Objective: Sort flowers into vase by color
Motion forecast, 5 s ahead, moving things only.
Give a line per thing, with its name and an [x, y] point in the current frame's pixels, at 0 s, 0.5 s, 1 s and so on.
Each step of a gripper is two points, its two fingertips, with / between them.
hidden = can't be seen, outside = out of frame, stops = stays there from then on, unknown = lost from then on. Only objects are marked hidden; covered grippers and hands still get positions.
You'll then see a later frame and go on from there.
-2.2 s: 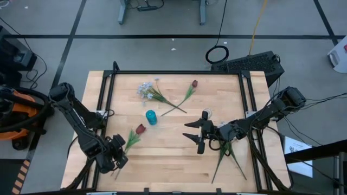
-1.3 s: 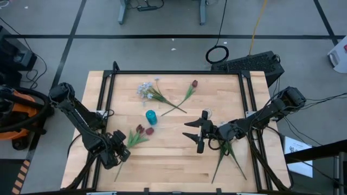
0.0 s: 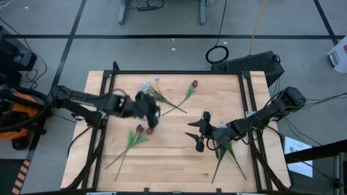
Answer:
pale blue flower bunch: [157, 96] [157, 96] [157, 96] [157, 96] [157, 96] [157, 96] [156, 96] [155, 97] [155, 94] [155, 84] [165, 71]
robot's left gripper: [160, 106]/[161, 108] [156, 97]/[157, 99] [145, 97]/[146, 99] [142, 103]/[144, 104] [143, 102]/[145, 104] stops
robot's right gripper: [185, 132]/[187, 124] [176, 108]/[179, 100] [165, 96]/[167, 89] [163, 103]/[165, 97] [165, 103]/[166, 97] [165, 106]/[167, 100] [165, 105]/[167, 101] [165, 103]/[166, 102] [164, 99]/[164, 99] [166, 89]/[166, 89] [180, 79]/[180, 79]

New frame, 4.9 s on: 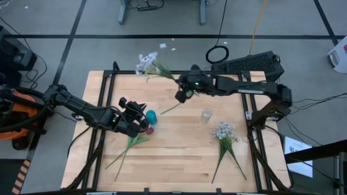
pale blue flower bunch: [162, 71] [181, 69] [193, 88] [205, 106] [206, 109] [206, 105] [203, 100] [198, 98] [193, 99] [193, 106] [195, 119]
robot's left gripper: [145, 104]/[147, 105] [147, 106]/[148, 107] [148, 108]/[149, 109] [150, 110]/[151, 111] [156, 111]/[157, 112] [179, 122]/[180, 124] [191, 126]/[193, 135] [200, 128]/[202, 138] [204, 130]/[205, 137] [204, 131]/[205, 132] [201, 138]/[201, 138]
robot's right gripper: [176, 80]/[176, 80] [197, 86]/[197, 86] [211, 104]/[211, 104] [219, 122]/[219, 122] [220, 126]/[220, 126] [214, 124]/[214, 124] [204, 118]/[204, 118] [199, 119]/[200, 119] [198, 120]/[199, 119] [195, 123]/[196, 122] [197, 131]/[201, 125]

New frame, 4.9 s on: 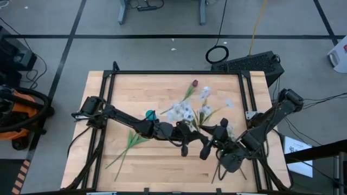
pale blue flower bunch: [195, 118] [195, 121] [197, 123] [198, 125] [201, 125] [208, 127] [217, 131] [222, 133] [220, 135] [219, 139] [216, 141]
pale blue flower bunch: [223, 147] [223, 147] [223, 147] [223, 147] [223, 147] [223, 147] [223, 147] [223, 147] [225, 147] [229, 146] [230, 147]
robot's left gripper: [202, 136]/[202, 137] [191, 140]/[191, 141] [190, 145]/[190, 146] [191, 145]/[191, 146] [191, 142]/[191, 145] [187, 139]/[187, 150] [185, 136]/[185, 147] [185, 136]/[185, 146] [185, 136]/[185, 146] [186, 135]/[186, 146] [186, 132]/[186, 142]
robot's right gripper: [195, 130]/[198, 126] [208, 142]/[212, 134] [196, 143]/[200, 135] [189, 143]/[192, 135] [191, 138]/[191, 137] [201, 138]/[201, 138] [215, 144]/[215, 144] [217, 148]/[217, 148] [217, 149]/[217, 149] [222, 149]/[222, 149] [220, 154]/[224, 151]

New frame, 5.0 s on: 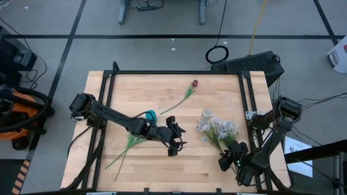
robot's left gripper: [186, 132]/[186, 142] [186, 131]/[187, 142] [185, 132]/[186, 142] [183, 116]/[186, 125] [184, 102]/[188, 111] [179, 94]/[184, 102] [177, 100]/[181, 107] [176, 100]/[180, 107] [177, 105]/[178, 108] [178, 106]/[178, 106] [178, 99]/[178, 99]
robot's right gripper: [220, 154]/[224, 151] [238, 150]/[243, 146] [236, 150]/[238, 149] [235, 151]/[237, 150] [224, 145]/[230, 139] [214, 137]/[219, 130] [211, 138]/[216, 130] stops

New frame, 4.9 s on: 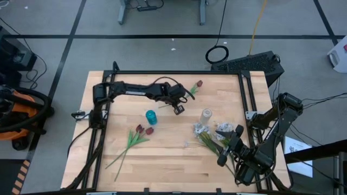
red tulip: [185, 95] [180, 85] [172, 99] [165, 115] [161, 130] [159, 139] [160, 140] [161, 142] [163, 141] stops
robot's left gripper: [178, 101]/[178, 101] [172, 92]/[172, 93] [157, 106]/[157, 106] [150, 127]/[150, 127] [148, 142]/[148, 142] [148, 150]/[148, 150] [149, 150]/[149, 150] [148, 148]/[149, 155] [151, 136]/[153, 147] [161, 137]/[163, 147] [164, 139]/[164, 144]
robot's right gripper: [210, 139]/[215, 131] [208, 141]/[213, 132] [195, 138]/[201, 131] [174, 136]/[179, 127] [153, 149]/[156, 139] [151, 149]/[152, 139] [151, 148]/[151, 146] [151, 147]/[151, 147] [157, 145]/[157, 145] stops

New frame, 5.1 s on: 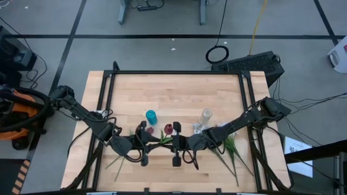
red tulip: [164, 139] [160, 136] [152, 121] [144, 105] [137, 95] [140, 98] [143, 99] [147, 99] [150, 102] stops
robot's left gripper: [164, 141]/[164, 144] [160, 139]/[160, 140] [145, 109]/[145, 110] [149, 102]/[149, 102] [146, 100]/[146, 101] [148, 104]/[148, 104] [149, 104]/[150, 105] [152, 103]/[153, 104] [155, 105]/[155, 106] stops
robot's right gripper: [158, 144]/[158, 144] [159, 144]/[160, 137] [163, 152]/[165, 142] [163, 146]/[165, 138] [163, 146]/[165, 137] stops

